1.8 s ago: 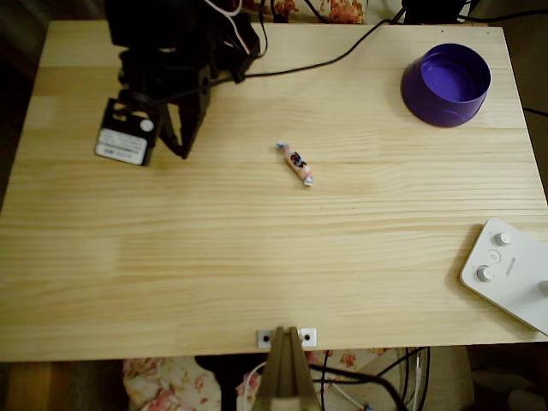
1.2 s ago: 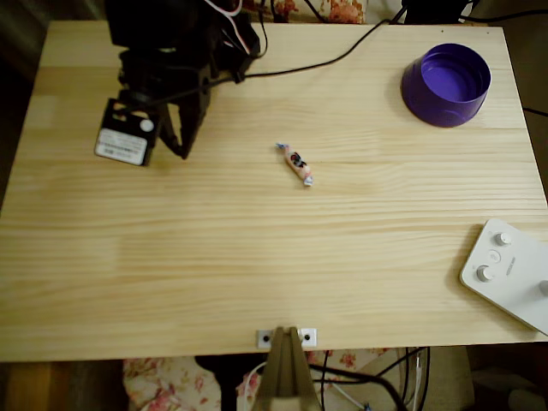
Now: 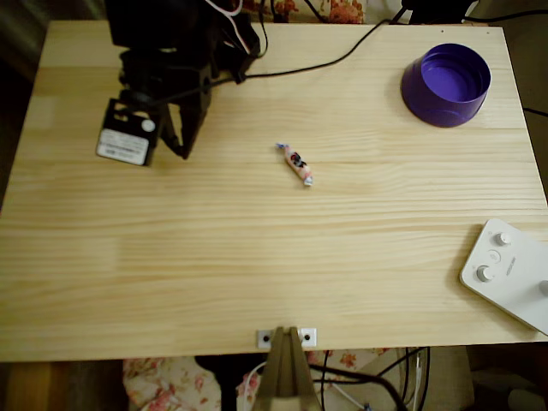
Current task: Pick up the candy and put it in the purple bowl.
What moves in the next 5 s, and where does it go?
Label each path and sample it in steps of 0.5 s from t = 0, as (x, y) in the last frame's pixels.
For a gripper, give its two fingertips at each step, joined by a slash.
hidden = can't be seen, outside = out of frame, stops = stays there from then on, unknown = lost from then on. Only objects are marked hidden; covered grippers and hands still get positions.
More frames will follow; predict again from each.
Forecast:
pink wrapped candy: (295, 164) (295, 164) (295, 164) (295, 164) (295, 164) (295, 164) (295, 164) (299, 164) (308, 161) (328, 130) (386, 76)
gripper: (185, 158)/(184, 158) (195, 153)/(194, 153) (238, 137)/(237, 137) (290, 118)/(270, 126) (312, 138)/(283, 151) (312, 152)/(284, 164) (308, 157)/(281, 168) (311, 162)/(285, 173) (309, 165)/(301, 168) (308, 160)/(299, 163) (390, 75)/(382, 84)

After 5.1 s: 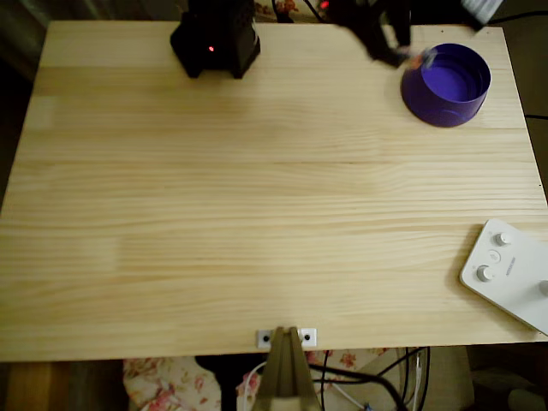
pink wrapped candy: (408, 58) (450, 39) (482, 46) (447, 84) (451, 89) stops
gripper: (410, 56)/(402, 65) (463, 39)/(458, 49) (498, 42)/(494, 52) (501, 40)/(491, 66) (496, 56)/(483, 79) (335, 125)/(331, 127) (208, 154)/(207, 154) (186, 150)/(185, 150) stops

